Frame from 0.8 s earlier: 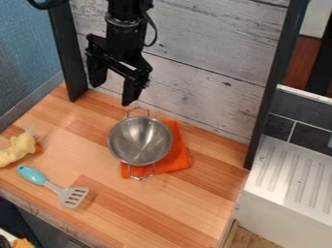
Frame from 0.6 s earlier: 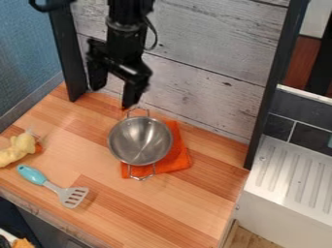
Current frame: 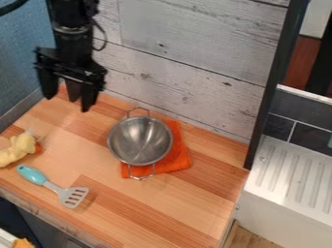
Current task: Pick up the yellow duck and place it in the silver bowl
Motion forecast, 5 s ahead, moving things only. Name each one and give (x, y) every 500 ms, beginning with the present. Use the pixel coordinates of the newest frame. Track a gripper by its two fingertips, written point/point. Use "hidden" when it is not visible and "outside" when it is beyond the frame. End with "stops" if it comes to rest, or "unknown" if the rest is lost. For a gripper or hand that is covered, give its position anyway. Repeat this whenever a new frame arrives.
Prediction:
yellow plush duck: (18, 149) (18, 149) (18, 149) (18, 150) (22, 144) (31, 130) (41, 115) (86, 126) (130, 137) (134, 142) (133, 144)
black robot gripper: (49, 98)/(85, 111) (9, 112)/(49, 119) (1, 128)/(39, 135) (8, 142)/(40, 147) (16, 144)/(44, 148) (28, 128)/(52, 133) (39, 111)/(61, 117) (85, 122)/(104, 130) (130, 134)/(147, 143) (127, 136)/(154, 151) (119, 135)/(148, 150)

